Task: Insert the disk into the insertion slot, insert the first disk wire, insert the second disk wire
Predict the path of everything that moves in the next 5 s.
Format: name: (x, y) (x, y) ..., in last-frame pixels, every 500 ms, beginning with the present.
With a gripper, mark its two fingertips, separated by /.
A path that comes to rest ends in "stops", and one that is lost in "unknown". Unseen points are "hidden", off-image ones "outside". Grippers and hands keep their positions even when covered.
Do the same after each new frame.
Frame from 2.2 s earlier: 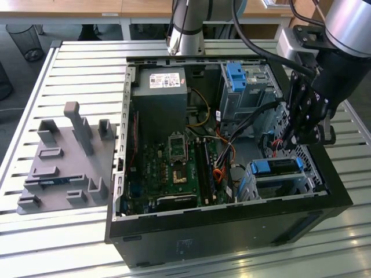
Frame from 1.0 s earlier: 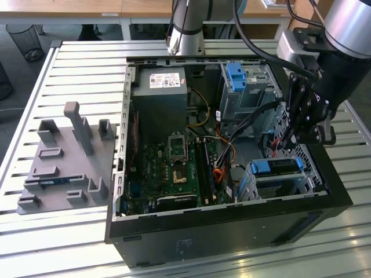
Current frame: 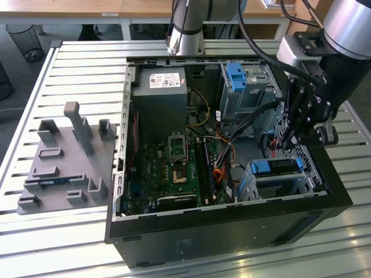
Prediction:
gripper: (290, 138)/(292, 141) (290, 140)/(292, 143) (291, 142)/(292, 145) (292, 144)/(293, 147) (291, 145)/(293, 148) (291, 145)/(293, 148) (292, 147)/(294, 150) (292, 148)/(294, 151) stops

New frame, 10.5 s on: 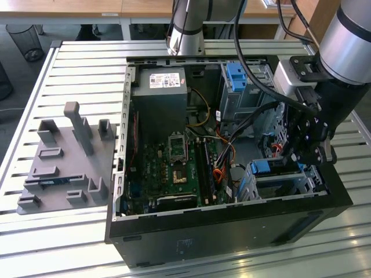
gripper: (291, 150)/(295, 156) (292, 148)/(296, 154) (293, 149)/(295, 152) (294, 150)/(295, 150) (295, 150)/(295, 150) (295, 149)/(295, 149) (296, 148)/(296, 148) (296, 147)/(296, 147) (294, 147)/(294, 147) (288, 148)/(288, 148) (287, 147)/(287, 147)

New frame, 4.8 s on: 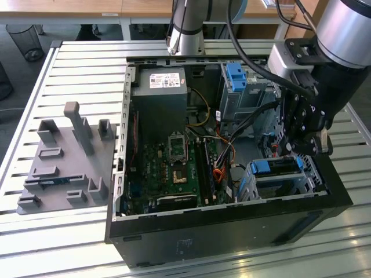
gripper: (287, 148)/(287, 148) (284, 147)/(284, 147) (280, 147)/(280, 147) (276, 142)/(276, 142) (274, 138)/(274, 138) (273, 135)/(273, 136) (272, 134)/(272, 134) (271, 133)/(271, 133) (270, 131)/(271, 132) (269, 129)/(271, 133) (269, 130)/(272, 137)

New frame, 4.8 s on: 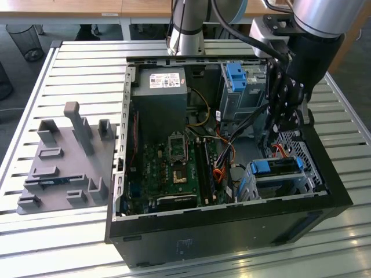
gripper: (269, 130)/(271, 134) (269, 131)/(272, 138) (269, 134)/(272, 140) (269, 136)/(272, 142) (269, 138)/(272, 144) (270, 140)/(271, 143) (270, 140)/(271, 142) (267, 136)/(268, 138) (267, 137)/(268, 139) (268, 140)/(269, 142) (268, 141)/(270, 143)

